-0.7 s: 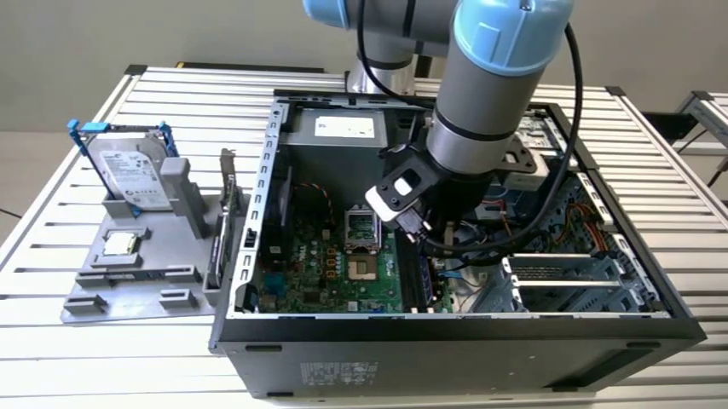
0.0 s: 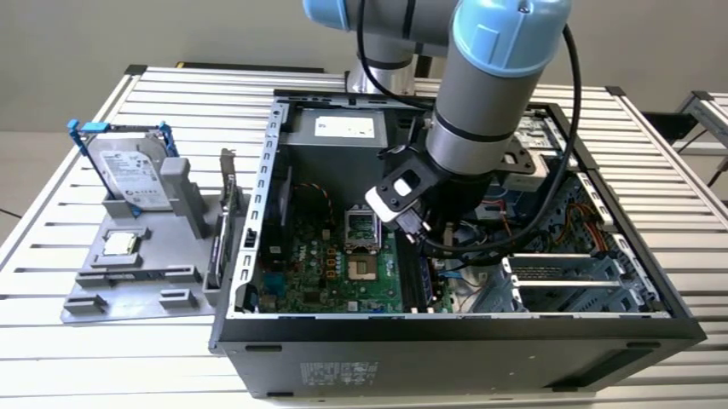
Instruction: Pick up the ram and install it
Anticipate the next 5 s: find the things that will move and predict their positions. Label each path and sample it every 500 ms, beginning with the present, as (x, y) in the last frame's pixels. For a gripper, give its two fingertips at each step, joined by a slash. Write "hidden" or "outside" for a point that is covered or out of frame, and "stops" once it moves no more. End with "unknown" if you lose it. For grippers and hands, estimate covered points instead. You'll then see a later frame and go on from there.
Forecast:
gripper: (426, 254)/(426, 254) (426, 254)/(426, 254) (426, 255)/(426, 255) (426, 255)/(426, 255) (426, 255)/(426, 255) (426, 254)/(426, 254) (427, 252)/(427, 252) (428, 249)/(428, 249) (429, 247)/(429, 247) (430, 243)/(430, 243) (431, 240)/(431, 240)

